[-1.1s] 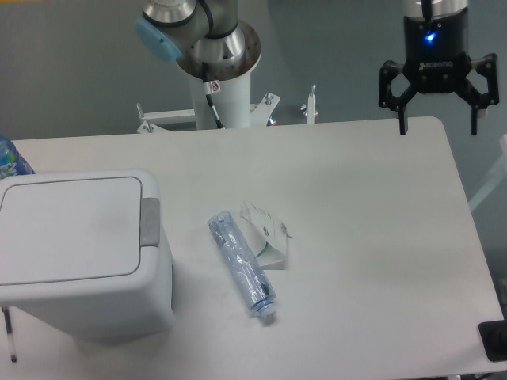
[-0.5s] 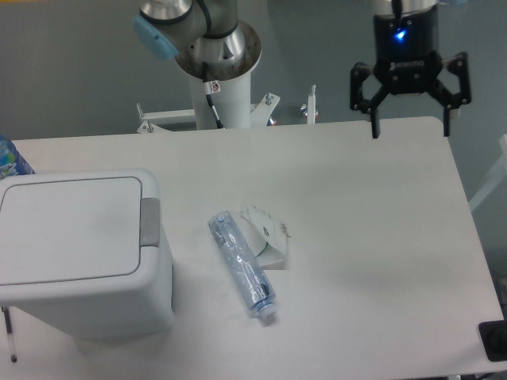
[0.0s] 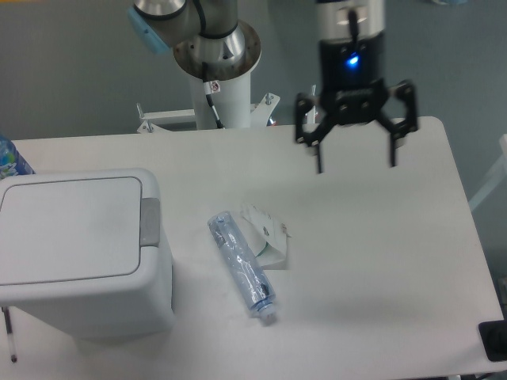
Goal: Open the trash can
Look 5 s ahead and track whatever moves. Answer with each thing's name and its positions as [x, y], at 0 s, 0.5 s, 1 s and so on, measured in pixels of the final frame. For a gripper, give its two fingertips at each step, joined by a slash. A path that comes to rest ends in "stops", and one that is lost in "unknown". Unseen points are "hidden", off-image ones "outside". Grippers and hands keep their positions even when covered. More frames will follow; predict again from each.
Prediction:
white trash can lid: [70, 230] [70, 230] [70, 230] [70, 230] [70, 230] [70, 230] [70, 230] [68, 229] [52, 221] [36, 213] [18, 208]
gripper: [393, 163]/[326, 169] [279, 205]/[217, 211] [228, 228]/[175, 237] [219, 228]/[167, 237] [217, 227]/[166, 236] [212, 227]/[161, 236] stops

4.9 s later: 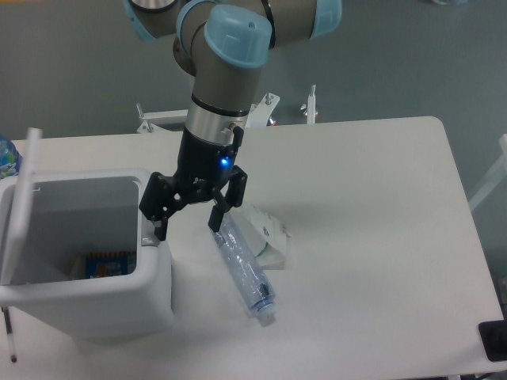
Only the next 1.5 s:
white trash can lid: [21, 206] [6, 217] stops
gripper: [212, 229]/[161, 238] [217, 227]/[162, 235] [289, 217]/[228, 221] [390, 193]/[331, 200]

